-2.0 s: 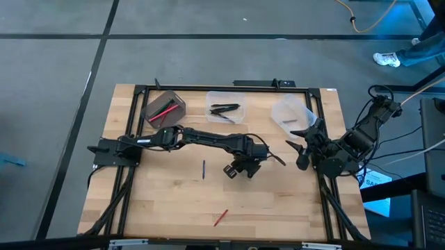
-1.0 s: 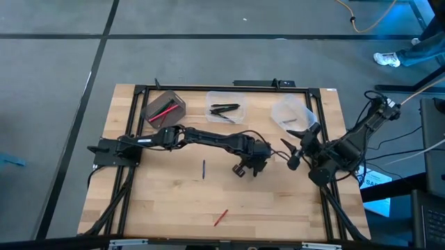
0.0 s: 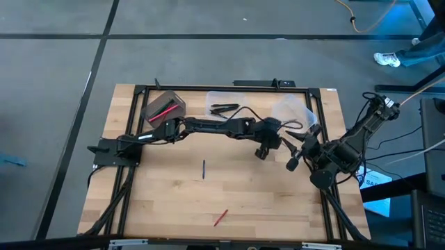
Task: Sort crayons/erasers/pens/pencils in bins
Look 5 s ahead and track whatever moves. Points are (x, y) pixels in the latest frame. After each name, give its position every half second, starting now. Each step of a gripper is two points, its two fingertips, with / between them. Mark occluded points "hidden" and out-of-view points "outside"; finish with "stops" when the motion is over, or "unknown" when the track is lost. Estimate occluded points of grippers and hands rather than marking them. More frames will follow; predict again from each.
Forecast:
gray crayon: hidden (295, 108) (291, 109) (288, 111) (286, 111) (282, 108) stops
robot's left gripper: (280, 143)/(280, 143) (293, 110)/(293, 110) (290, 109)/(290, 110) (286, 111)/(286, 112) (285, 111)/(285, 112) (281, 111)/(282, 116) (257, 121)/(258, 126) (233, 144)/(233, 148) (229, 146)/(230, 151) (223, 155)/(224, 159) (202, 157)/(205, 160)

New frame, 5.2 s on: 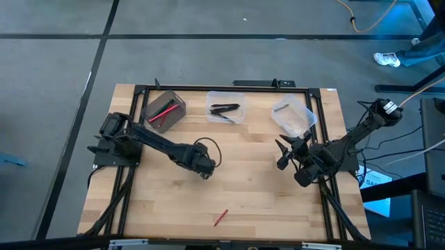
blue crayon: hidden (204, 169) hidden hidden hidden hidden hidden (284, 127) stops
robot's left gripper: (197, 161)/(200, 164) (203, 161)/(208, 164) (203, 165)/(206, 167) (220, 157)/(221, 157) (270, 128)/(270, 128) (293, 117)/(293, 118) (291, 115)/(290, 119) (280, 134)/(280, 141) (223, 184)/(224, 191) (223, 188)/(225, 194) (224, 207)/(227, 213)

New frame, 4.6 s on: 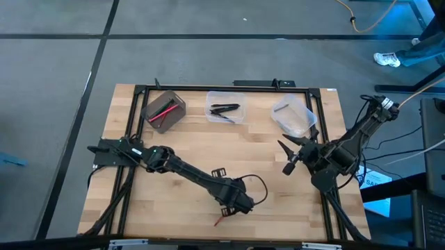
red crayon: (220, 217) hidden hidden hidden hidden hidden (284, 119) (286, 123) hidden hidden hidden
robot's left gripper: (223, 188)/(225, 194) (223, 210)/(226, 216) (222, 210)/(226, 216) (224, 207)/(224, 208) (251, 163)/(251, 163) (288, 121)/(288, 121) (286, 113)/(285, 116) (287, 105)/(287, 111) (287, 106)/(287, 112) (272, 118)/(272, 121) (231, 129)/(231, 129)
robot's right gripper: (278, 140)/(282, 135) (278, 141)/(282, 135) (277, 147)/(281, 141) (280, 157)/(282, 150) (283, 162)/(285, 155) (287, 152)/(290, 146) (283, 144)/(287, 138) (278, 137)/(283, 131) (280, 130)/(283, 124) (274, 134)/(276, 128) (256, 138)/(258, 131)

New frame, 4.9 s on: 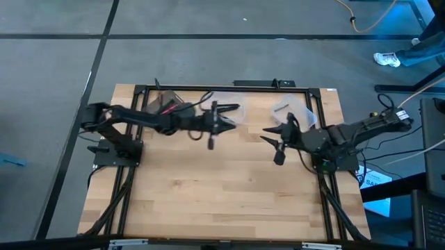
robot's left gripper: (237, 127)/(237, 127) (211, 130)/(211, 130) (200, 139)/(200, 139) (188, 137)/(188, 137) (184, 133)/(184, 133) (185, 136)/(185, 136) (187, 142)/(187, 142) (187, 144)/(187, 144) (187, 146)/(187, 146) (182, 142)/(182, 142) (173, 141)/(173, 141)
robot's right gripper: (262, 137)/(264, 130) (241, 137)/(242, 130) (233, 145)/(233, 140) (260, 133)/(260, 130) (277, 127)/(277, 127) (286, 131)/(286, 131) (286, 140)/(286, 139) (285, 142)/(285, 141) (281, 143)/(281, 143) stops

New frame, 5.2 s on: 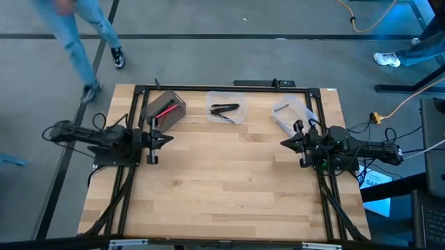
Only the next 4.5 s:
robot's left gripper: (173, 139)/(173, 139) (174, 127)/(174, 127) (173, 130)/(173, 130) (176, 135)/(176, 135) (175, 140)/(175, 140) stops

